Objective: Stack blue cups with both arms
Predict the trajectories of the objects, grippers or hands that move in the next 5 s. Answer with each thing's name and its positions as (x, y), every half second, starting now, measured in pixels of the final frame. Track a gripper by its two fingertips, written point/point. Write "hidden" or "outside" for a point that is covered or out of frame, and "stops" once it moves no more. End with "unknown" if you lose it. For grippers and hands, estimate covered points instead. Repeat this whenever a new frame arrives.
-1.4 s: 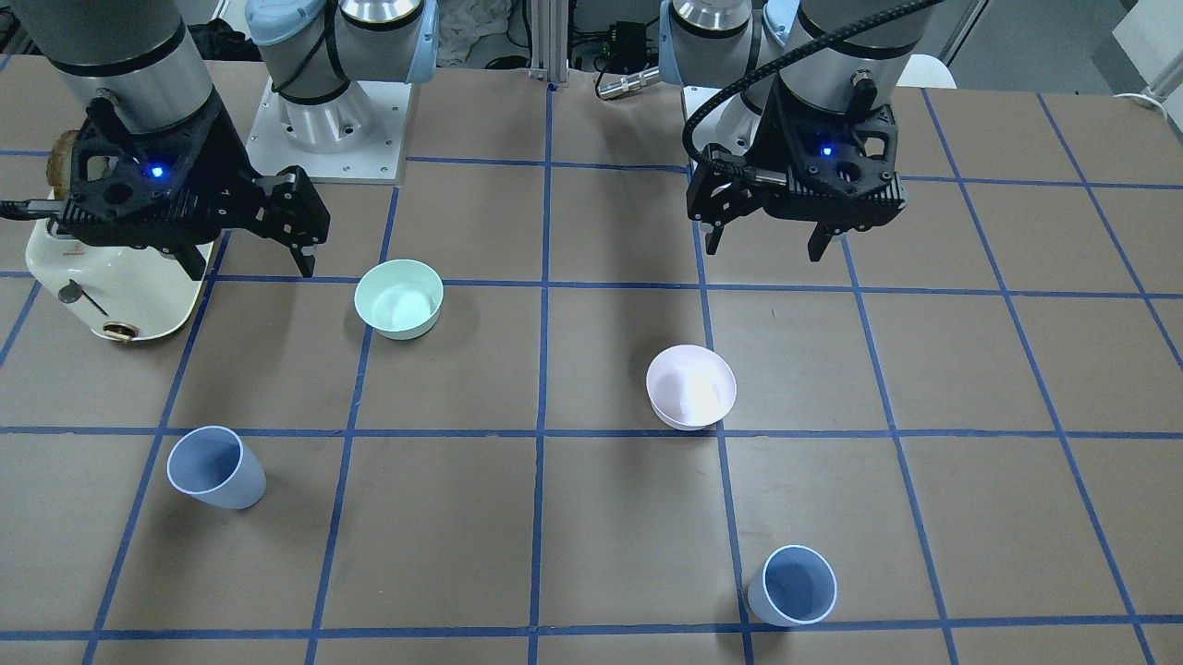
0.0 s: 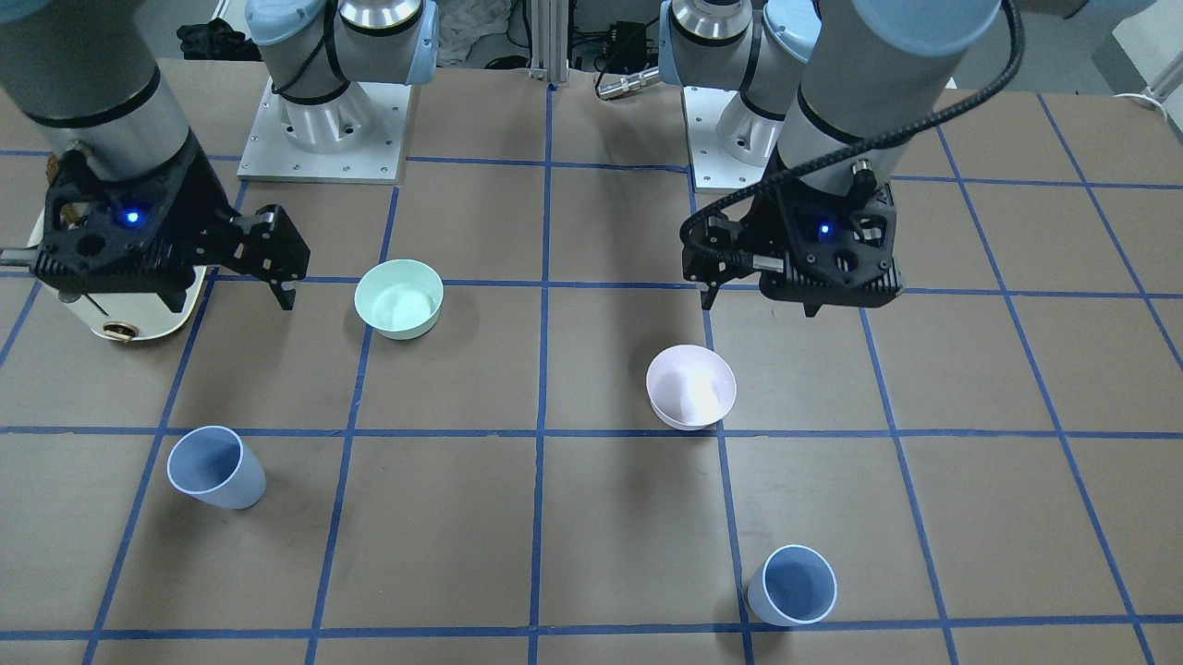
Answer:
blue cup: (216, 469) (216, 469) (216, 469) (216, 469) (219, 467) (215, 464) (197, 460) (233, 456) (325, 451) (421, 446) (516, 442)
blue cup: (793, 587) (793, 587) (793, 587) (793, 587) (682, 556) (579, 519) (548, 491) (532, 477) stops
robot's left gripper: (800, 322)/(706, 315) (815, 499)/(726, 497) (809, 571)/(732, 572) (774, 582)/(748, 582) (693, 564)/(690, 564) (529, 498)/(526, 498) (512, 472)/(505, 472) (571, 438)/(507, 436) (643, 342)/(556, 330) (730, 273)/(643, 267) (786, 259)/(696, 259)
robot's right gripper: (286, 308)/(186, 309) (199, 433)/(108, 430) (202, 456)/(122, 454) (219, 466)/(148, 464) (221, 465)/(175, 464) (192, 466)/(188, 466) (163, 463)/(158, 463) (184, 462)/(180, 462) (325, 445)/(321, 445) (431, 430)/(427, 429) (488, 436)/(484, 435)

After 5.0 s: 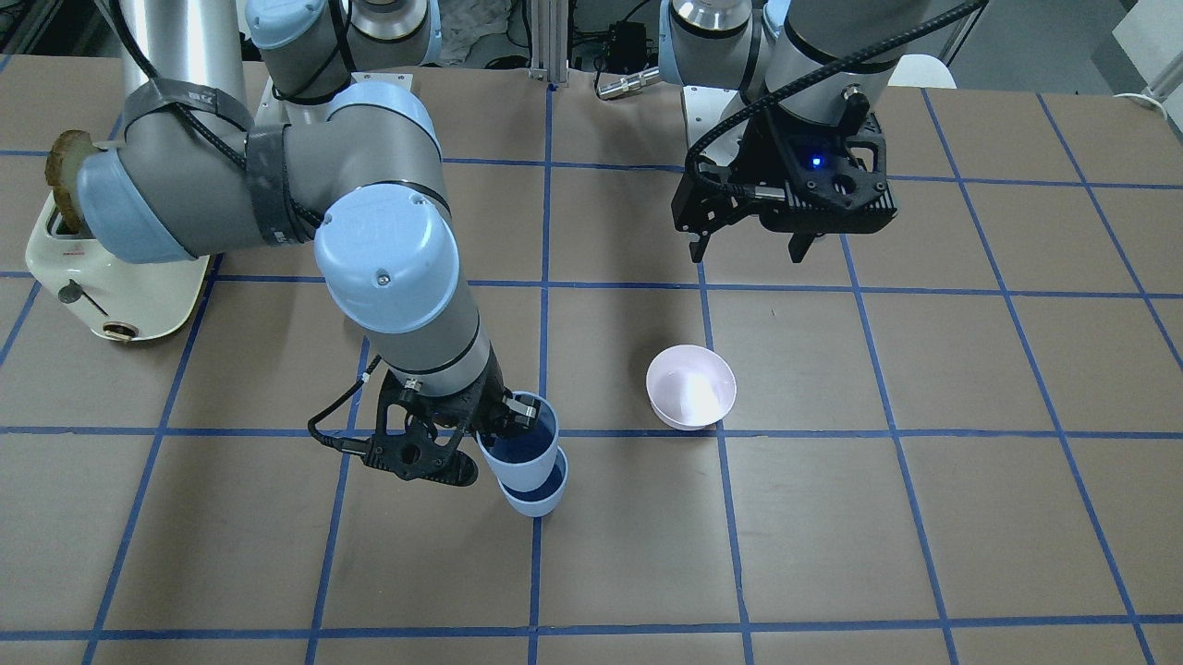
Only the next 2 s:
robot's right gripper: (489, 436)/(485, 435) (502, 442)/(498, 441) (512, 455)/(485, 449) (424, 414)/(334, 415) (331, 284)/(231, 292)

